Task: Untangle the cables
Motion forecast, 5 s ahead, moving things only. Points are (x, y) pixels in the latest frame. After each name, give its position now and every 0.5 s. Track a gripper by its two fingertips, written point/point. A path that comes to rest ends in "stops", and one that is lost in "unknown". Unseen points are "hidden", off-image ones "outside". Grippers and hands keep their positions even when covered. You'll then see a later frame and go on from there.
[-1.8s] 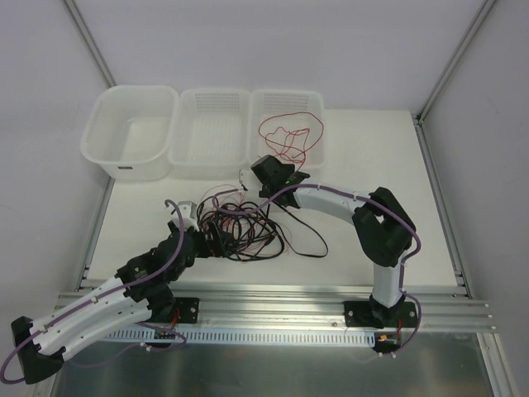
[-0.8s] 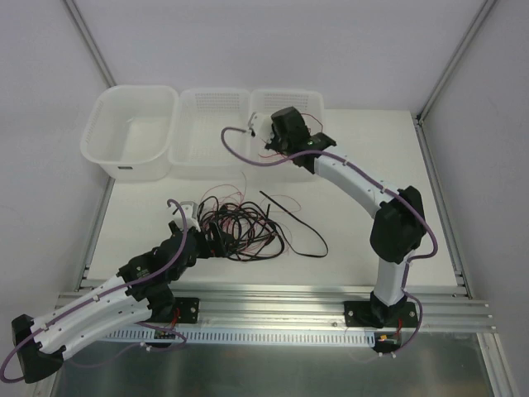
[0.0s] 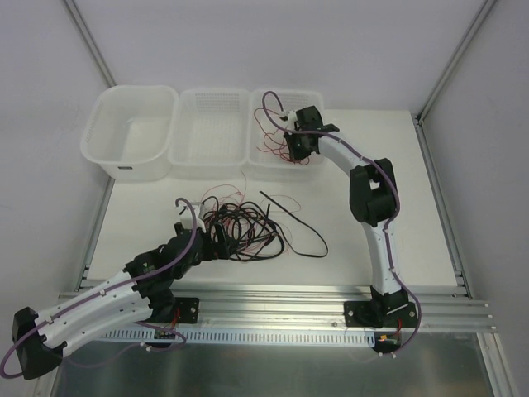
short flat black cable: (294, 227) (294, 227) (294, 227) (294, 227) (294, 227) (294, 227) (308, 218) (321, 220) (333, 220) (327, 214) (328, 215)
robot's left gripper: (207, 238)/(233, 239) (209, 240)/(235, 242) (212, 239)/(239, 242) (217, 235)/(245, 237) (219, 239)/(247, 239) (219, 241)/(247, 241) (218, 244)/(246, 244) (219, 245)/(247, 244) (259, 223)/(280, 242) (300, 224)/(313, 253) (316, 227)/(327, 255)
robot's right gripper: (291, 159)/(293, 158) (283, 140)/(302, 132) (295, 149)/(317, 139) (315, 227)/(335, 220) (318, 244)/(333, 240) (326, 245)/(326, 244) (341, 219)/(341, 219) (385, 198)/(385, 198) (356, 190)/(356, 190) (345, 181)/(345, 181) (347, 182)/(347, 182)

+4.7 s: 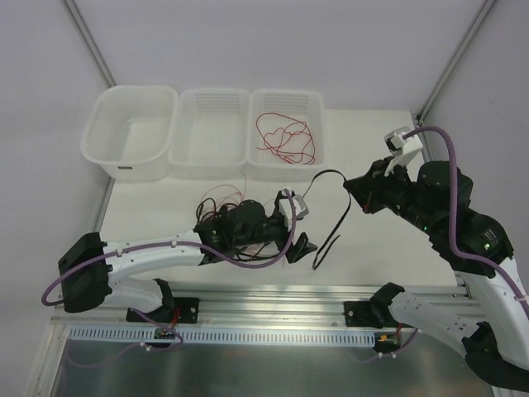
short flat black cable: (328, 215) (329, 216) (329, 215) (324, 216) (313, 230) (296, 197) hidden (165, 95) (137, 105) (142, 121) (143, 124)
robot's left gripper: (304, 218)/(318, 247) (323, 235)/(331, 263) (328, 242)/(332, 271) (331, 256)/(331, 258) (328, 251)/(328, 251) (311, 177)/(311, 178) (240, 68)/(241, 69) outside (115, 10)/(116, 10) (126, 46)/(127, 46) (140, 56)/(141, 56)
robot's right gripper: (346, 182)/(346, 182) (347, 182)/(347, 182) (347, 182)/(347, 182) (347, 181)/(347, 181) (346, 189)/(357, 186) (350, 209)/(381, 199) (348, 221)/(378, 210) (334, 231)/(360, 218) (324, 236)/(348, 221) stops

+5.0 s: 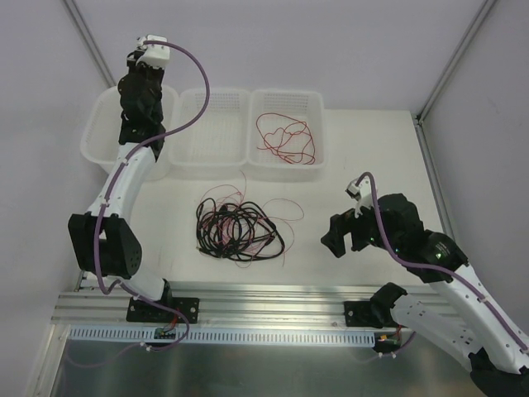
short flat black cable: (143, 124) (143, 120) hidden (145, 136) stops
bundle of thick black cables: (238, 231) (238, 231) (238, 231) (238, 231) (238, 231) (238, 231) (238, 231) (238, 231) (238, 231) (257, 227) (276, 223)
thin pink-red wire: (248, 222) (248, 222) (248, 222) (248, 222) (248, 222) (248, 222) (248, 222) (248, 222) (248, 222) (257, 221) (266, 219)
robot's left gripper: (140, 56)/(141, 56) (139, 81)/(146, 82) (123, 85)/(156, 90) (117, 53)/(156, 59) (107, 59)/(145, 60) (62, 79)/(105, 74) (64, 90)/(110, 85) (150, 157)/(184, 162) (180, 206)/(205, 210) (187, 216)/(210, 216) (211, 222)/(232, 224)
robot's right gripper: (322, 239)/(346, 224) (322, 240)/(346, 226) (321, 242)/(345, 227) (322, 243)/(345, 228) (322, 242)/(345, 227) (320, 242)/(342, 227) (292, 234)/(314, 221) (259, 215)/(279, 206) (244, 220)/(254, 216) (259, 202)/(259, 202) (283, 175)/(283, 175)

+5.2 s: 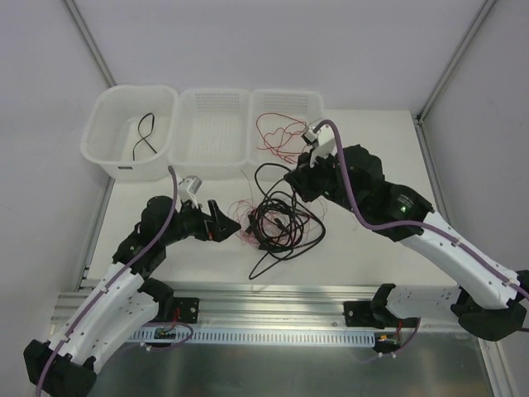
bundle of thick black cables: (283, 222) (286, 213) (293, 222) (298, 227) (298, 227) stops
thin pink-red wire: (269, 218) (276, 218) (274, 220) (272, 221) (271, 219) (270, 217) (275, 180) (261, 170) (241, 200) (233, 214) (230, 219)
robot's left gripper: (221, 221)/(240, 224) (243, 227)/(264, 231) (235, 221)/(258, 218) (228, 220)/(248, 215) (243, 221)/(245, 220) (248, 204)/(249, 204) (268, 146)/(268, 146) (240, 121)/(241, 121) (196, 172)/(196, 172) (175, 200)/(176, 200) (190, 202)/(191, 202)
robot's right gripper: (287, 174)/(287, 174) (311, 167)/(311, 167) (344, 209)/(344, 209) (341, 213)/(342, 213) (334, 219)/(342, 217) (309, 210)/(330, 201) (301, 201)/(323, 193) (303, 207)/(324, 199) (326, 203)/(349, 199) (293, 221)/(314, 209) (276, 213)/(295, 196)

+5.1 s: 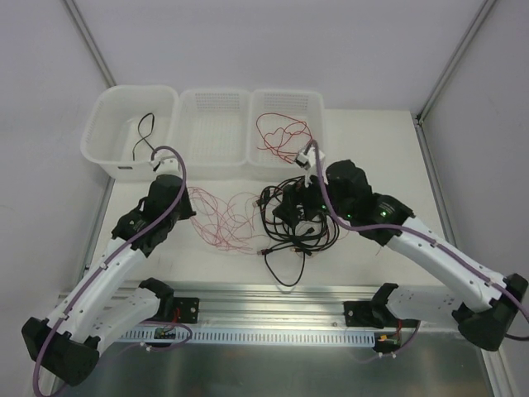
bundle of thick black cables: (297, 223) (297, 223) (296, 223) (296, 224) (300, 226) (326, 215) (338, 208) stops
thin pink-red wire: (230, 219) (209, 206) (202, 208) (204, 211) (206, 215) (218, 217) (226, 218) (227, 218) (226, 219) (226, 218) (226, 214)
robot's left gripper: (188, 201)/(188, 201) (154, 178)/(154, 178) (159, 183)/(160, 182) (166, 189)/(167, 189) (169, 193)/(170, 192) (178, 202)/(179, 202) (187, 204)/(211, 204) (221, 189)/(245, 198) (263, 197)/(281, 212) (260, 204)/(276, 219) (252, 216)/(267, 230)
robot's right gripper: (274, 211)/(293, 196) (267, 226)/(277, 218) (264, 230)/(273, 223) (260, 232)/(271, 223) (273, 230)/(273, 229) (321, 173)/(321, 173) (325, 186)/(325, 186) (325, 188)/(326, 188) (336, 188)/(336, 188) (341, 190)/(341, 190) (343, 191)/(343, 191)

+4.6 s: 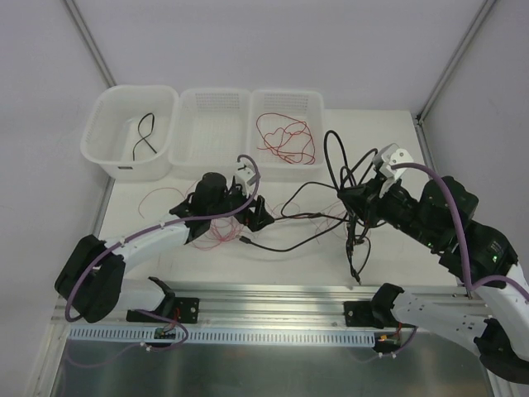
bundle of thick black cables: (333, 208) (335, 208) (335, 208) (332, 206) (335, 209) (334, 214) (331, 220) stops
robot's left gripper: (259, 204)/(275, 219) (251, 218)/(266, 232) (257, 228)/(269, 239) (262, 222)/(265, 224) (210, 183)/(214, 184) (190, 182)/(195, 182) (163, 176)/(164, 176) (206, 205)/(219, 208) (209, 227)/(235, 230) (217, 231)/(242, 235) (212, 232)/(237, 234)
robot's right gripper: (342, 190)/(342, 190) (343, 191)/(343, 191) (342, 192)/(342, 192) (342, 192)/(342, 191) (374, 185)/(375, 184) (373, 209)/(375, 208) (363, 213)/(380, 214) (337, 214)/(360, 209) (305, 233)/(326, 221) (286, 246)/(301, 234) (281, 248)/(291, 238)

